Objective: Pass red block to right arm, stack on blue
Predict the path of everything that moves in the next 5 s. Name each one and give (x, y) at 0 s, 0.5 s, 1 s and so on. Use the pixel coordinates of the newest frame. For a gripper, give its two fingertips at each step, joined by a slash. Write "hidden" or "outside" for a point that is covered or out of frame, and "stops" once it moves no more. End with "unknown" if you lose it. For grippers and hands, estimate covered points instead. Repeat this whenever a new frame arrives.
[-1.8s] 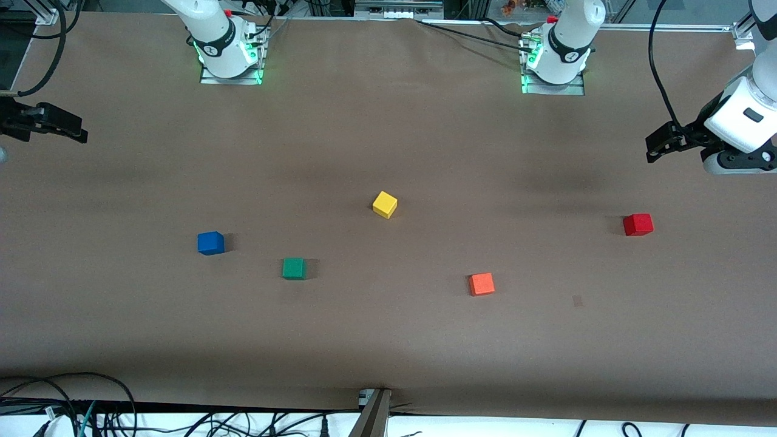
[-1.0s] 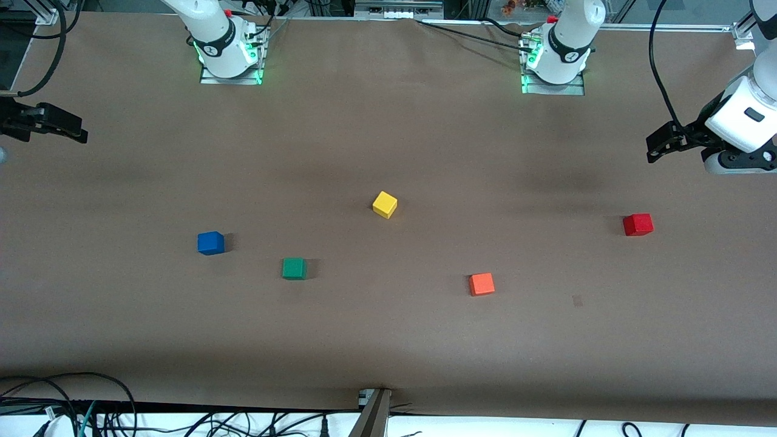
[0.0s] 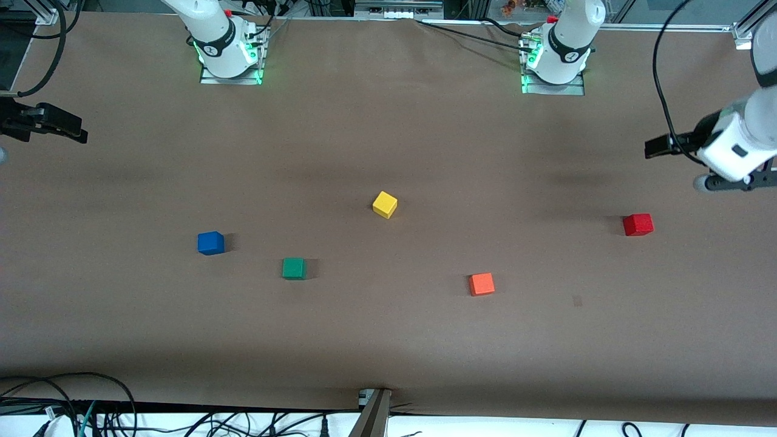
red block: (637, 225) (637, 225) (637, 225) (637, 225) (637, 225) (637, 225) (638, 226) (641, 224) (623, 222) (574, 224) (506, 228)
robot's left gripper: (647, 153)/(693, 149) (653, 202)/(692, 200) (631, 212)/(667, 212) (633, 218)/(666, 216) (627, 218)/(658, 217) (624, 221)/(655, 220) (626, 224)/(644, 223) (633, 221)/(652, 221) (616, 216)/(634, 220) (562, 211)/(574, 224) (497, 213)/(505, 231)
robot's right gripper: (31, 137)/(84, 139) (31, 137)/(84, 139) (31, 137)/(84, 139) (31, 139)/(83, 141) (41, 146)/(92, 147) (47, 150)/(97, 151) (51, 151)/(100, 152) (64, 153)/(113, 152) (110, 162)/(150, 157) (199, 180)/(222, 174) (263, 202)/(270, 202)

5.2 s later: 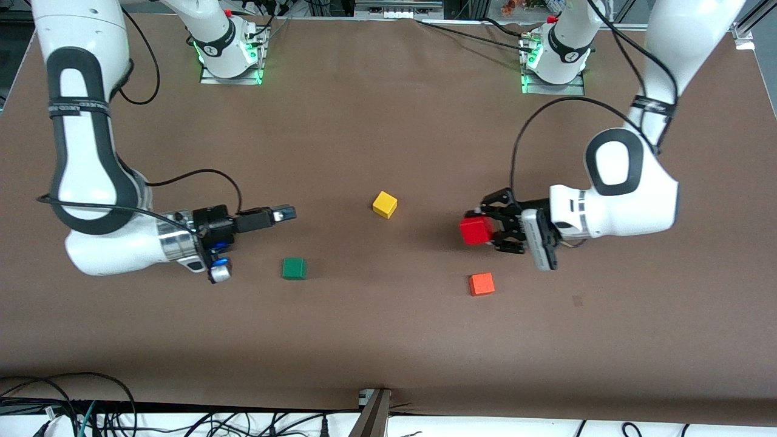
red block: (475, 229) (421, 224) (394, 218) (372, 212) (367, 210) (361, 206) (356, 205) (349, 208) (323, 213) (273, 221) (226, 230)
robot's left gripper: (468, 216)/(475, 236) (414, 209)/(417, 232) (383, 206)/(384, 230) (362, 198)/(363, 222) (361, 197)/(362, 221) (355, 194)/(356, 218) (351, 192)/(353, 218) (358, 188)/(361, 228) (377, 196)/(383, 237) (416, 192)/(423, 231) (471, 179)/(483, 216)
robot's right gripper: (289, 208)/(294, 211) (328, 206)/(330, 215) (354, 202)/(357, 208) (357, 208)/(353, 208) (362, 205)/(355, 206) (367, 207)/(360, 208) (373, 206)/(369, 206) (369, 208)/(366, 208) (341, 214)/(340, 212) (284, 225)/(291, 220) (217, 238)/(232, 231)

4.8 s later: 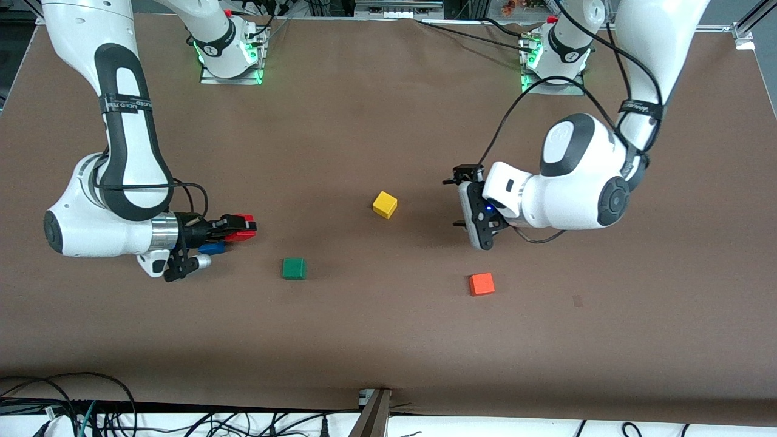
red block: (240, 227) (199, 236) stops
robot's left gripper: (449, 182)/(459, 219) (505, 180)/(523, 217) (563, 186)/(602, 211) (604, 179)/(651, 193) (650, 172)/(705, 180) (650, 154)/(702, 160) stops
robot's right gripper: (239, 234)/(252, 227) (191, 242)/(210, 237) (196, 243)/(215, 240) (196, 242)/(215, 240) (196, 242)/(215, 239) (192, 242)/(216, 239) (176, 242)/(210, 237) (133, 226)/(172, 220) (105, 203)/(148, 198) (87, 177)/(132, 178) (84, 129)/(129, 133)

